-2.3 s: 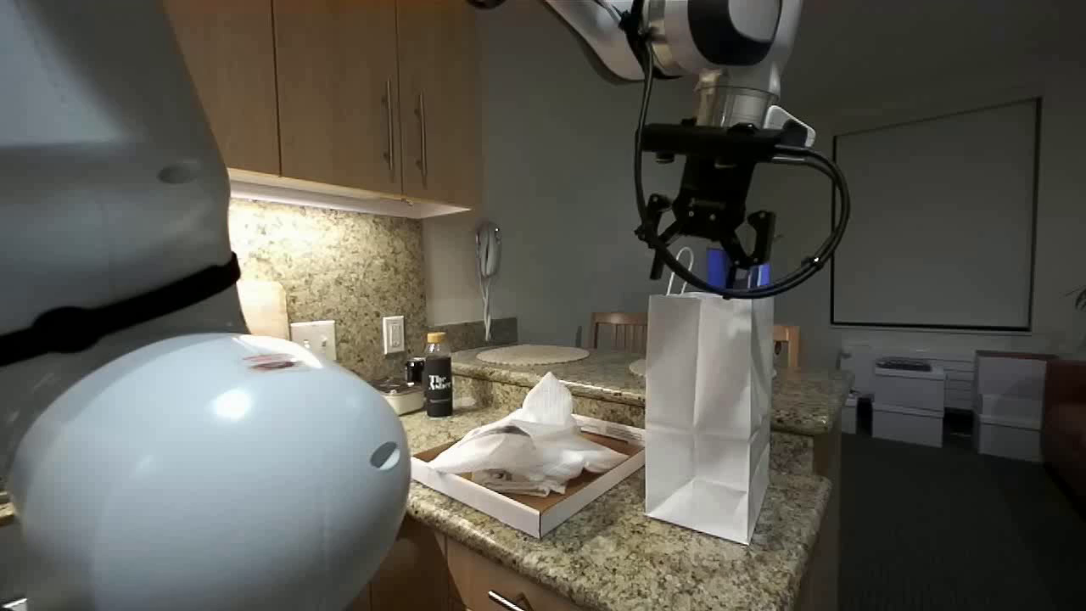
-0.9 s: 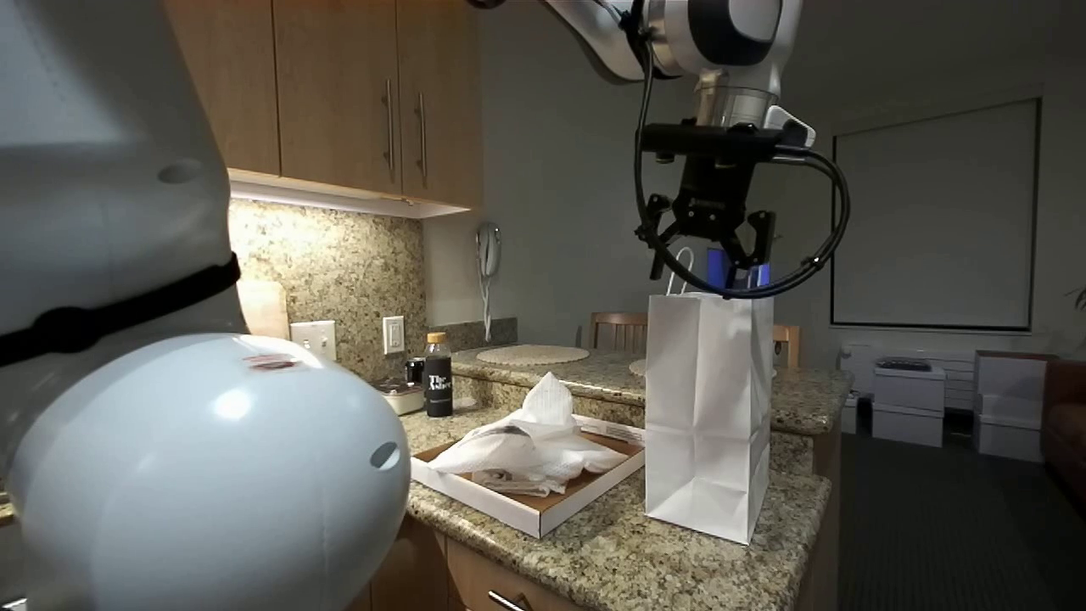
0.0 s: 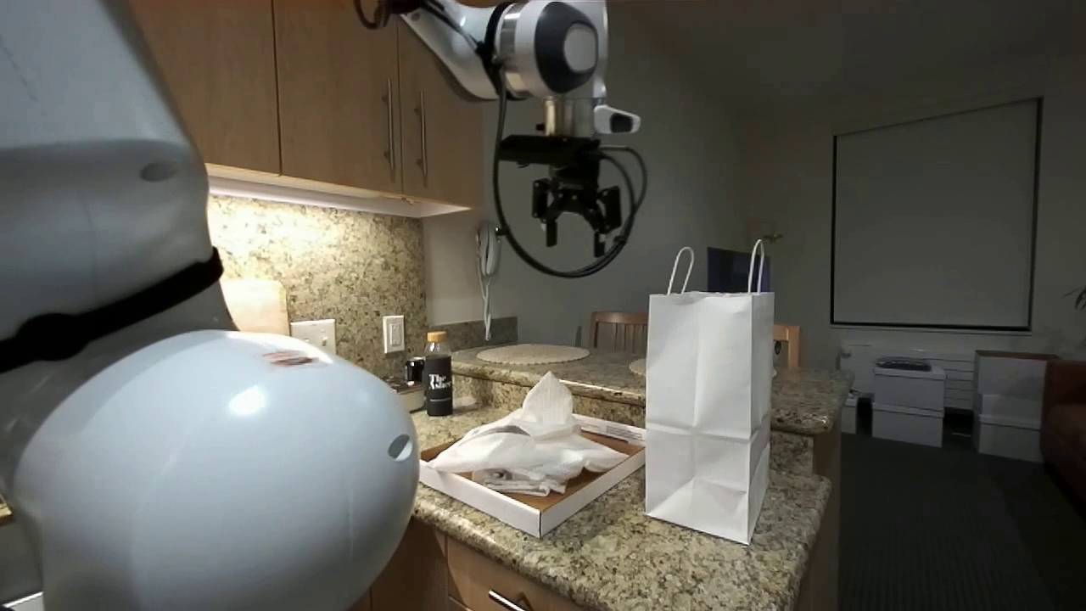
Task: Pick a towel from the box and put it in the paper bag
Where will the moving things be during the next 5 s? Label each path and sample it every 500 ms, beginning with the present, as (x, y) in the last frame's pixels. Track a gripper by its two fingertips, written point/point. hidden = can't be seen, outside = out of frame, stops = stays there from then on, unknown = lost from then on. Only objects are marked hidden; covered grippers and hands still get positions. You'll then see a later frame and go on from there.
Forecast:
gripper: (599, 257)/(555, 247) (546, 287)/(514, 278) (557, 358)/(525, 354) (530, 393)/(498, 387) (530, 403)/(499, 397) (531, 407)/(500, 401) (525, 441)/(495, 432) (520, 448)/(501, 442) (499, 431)/(494, 429) (503, 408)/(498, 406) (496, 341)/(491, 340)

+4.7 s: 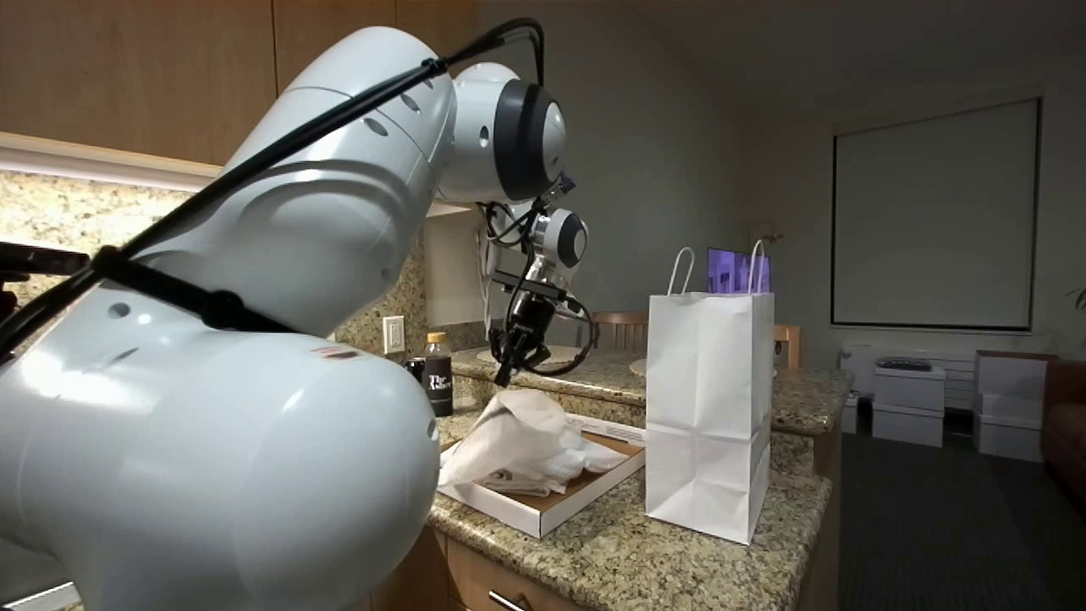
gripper: (502, 389)/(497, 387) (495, 324)/(490, 323) (545, 347)/(525, 344) (552, 413)/(518, 406) (537, 431)/(504, 423) (522, 446)/(506, 441) (503, 433)/(499, 431) (497, 409)/(493, 408) (504, 427)/(493, 422) (506, 444)/(477, 429) (500, 442)/(491, 435)

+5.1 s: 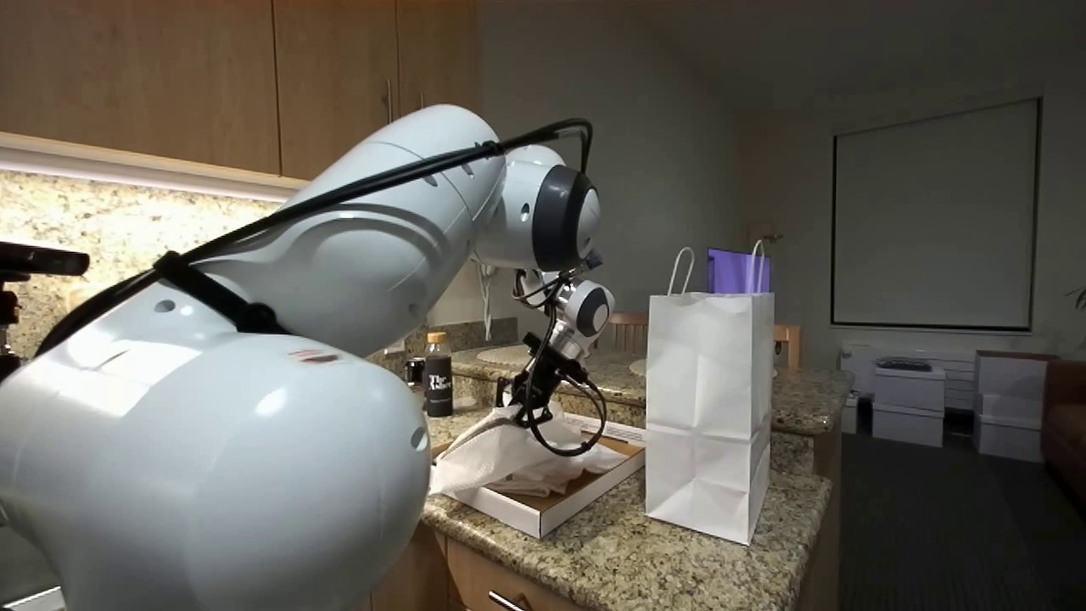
white paper towel: (497, 450) (499, 450) (495, 448) (490, 422) (483, 382) (482, 326) (491, 262) (529, 195) (592, 117) (667, 59) (714, 108)
gripper: (500, 440)/(492, 435) (486, 426)/(485, 425) (477, 417)/(476, 415) (479, 386)/(477, 384) (474, 348)/(473, 346) (471, 293)/(469, 292) (475, 232)/(473, 231) (518, 166)/(516, 165) (574, 76)/(572, 75) outside (689, 96)/(687, 96)

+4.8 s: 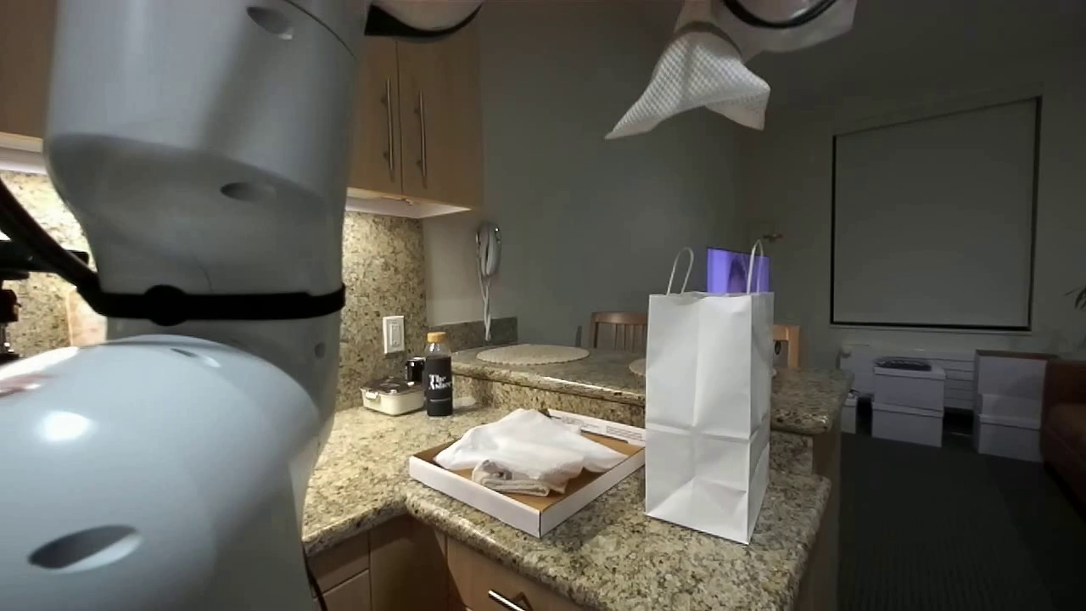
white paper towel: (725, 49) (701, 188) (735, 200) (760, 193) (790, 192) (791, 214) (783, 247) (783, 249) (753, 232) (714, 231) (706, 234)
gripper: (698, 32)/(695, 31) (679, 173)/(677, 172) (714, 177)/(713, 176) (739, 167)/(738, 166) (767, 166)/(766, 165) (769, 194)/(768, 193) (766, 233)/(765, 233) (778, 247)/(776, 247) (749, 215)/(748, 216) (721, 219)/(720, 220) (731, 227)/(731, 228)

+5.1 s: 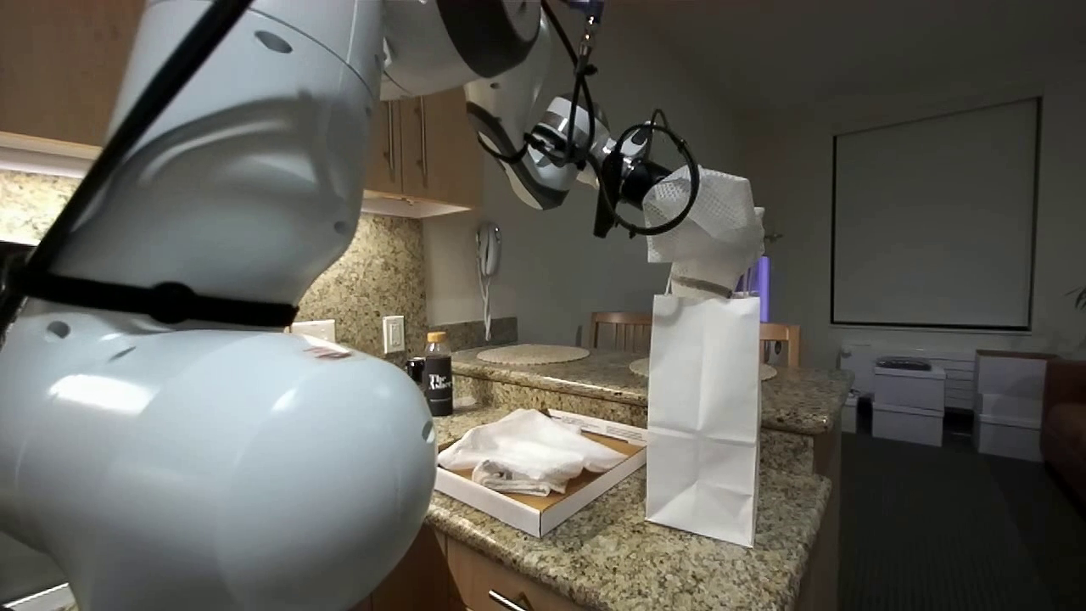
white paper towel: (706, 234) (703, 233) (730, 256) (730, 258) (729, 299) (708, 322) hidden hidden hidden hidden hidden
gripper: (733, 228)/(732, 230) (730, 237)/(729, 238) (729, 207)/(713, 232) (722, 200)/(686, 244) (710, 173)/(665, 205) (708, 172)/(660, 193) (701, 170)/(650, 185) (644, 176)/(592, 180) (576, 219)/(526, 221) (534, 274)/(485, 271) (534, 278)/(487, 275)

